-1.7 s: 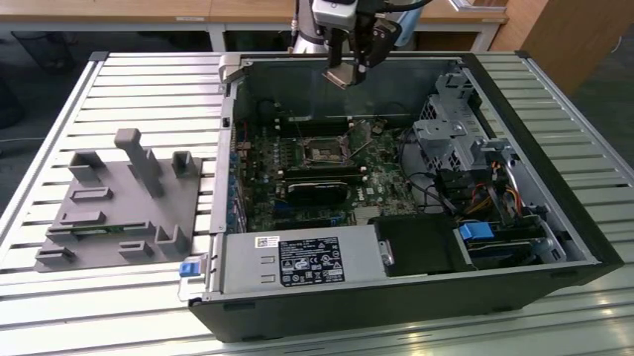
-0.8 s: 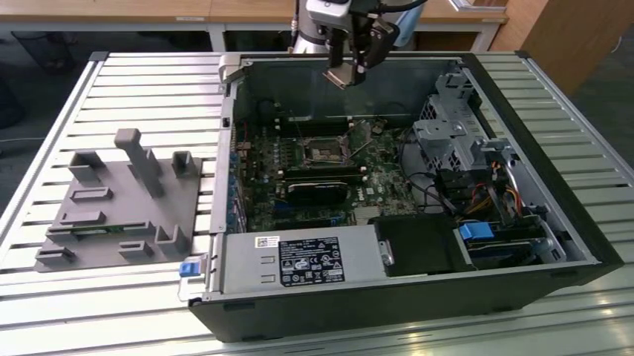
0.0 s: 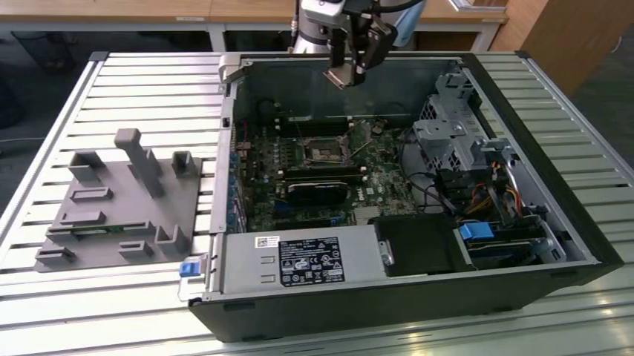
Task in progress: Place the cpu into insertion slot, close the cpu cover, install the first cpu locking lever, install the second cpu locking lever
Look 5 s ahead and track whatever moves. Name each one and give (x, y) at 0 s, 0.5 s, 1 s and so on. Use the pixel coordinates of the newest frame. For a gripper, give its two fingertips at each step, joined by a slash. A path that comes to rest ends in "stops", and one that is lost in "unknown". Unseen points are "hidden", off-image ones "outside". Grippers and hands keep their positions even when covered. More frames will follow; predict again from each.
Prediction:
gripper: (354, 96)/(337, 80) (354, 96)/(338, 80) (354, 97)/(339, 80) (354, 98)/(340, 81) (353, 100)/(341, 82) (352, 101)/(343, 83) (351, 102)/(344, 83) (351, 103)/(345, 85) (350, 105)/(344, 86) (348, 108)/(342, 89) (347, 109)/(341, 91)

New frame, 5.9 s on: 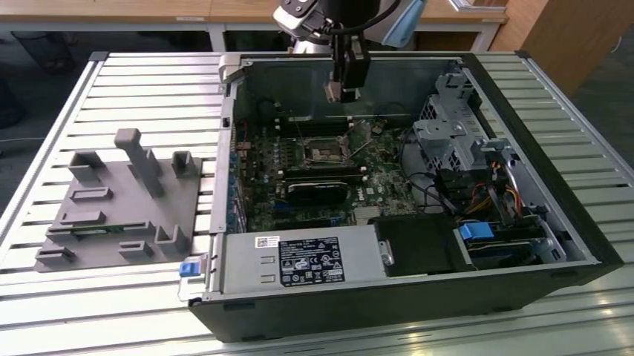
silver square CPU: (342, 91) (341, 94) (340, 96) (339, 98) (338, 101) (337, 104) (337, 107) (336, 110) (336, 113) (335, 116) (335, 118)
gripper: (346, 113)/(340, 94) (344, 115)/(339, 97) (344, 117)/(338, 98) (343, 118)/(337, 100) (342, 121)/(336, 102) (341, 124)/(335, 106) (340, 126)/(335, 108) (340, 129)/(335, 111) (339, 131)/(334, 113) (338, 134)/(334, 116) (338, 137)/(333, 119)

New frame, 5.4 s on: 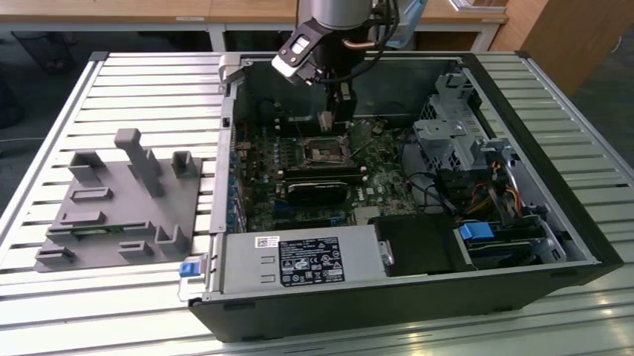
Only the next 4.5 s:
silver square CPU: (335, 121) (334, 123) (333, 125) (332, 128) (331, 130) (331, 132) (331, 135) (331, 137) stops
gripper: (338, 139)/(333, 121) (337, 142)/(332, 125) (335, 145)/(331, 127) (333, 147)/(330, 130) (333, 149)/(330, 131) (333, 150)/(330, 133) (332, 153)/(329, 135) (332, 156)/(329, 138) stops

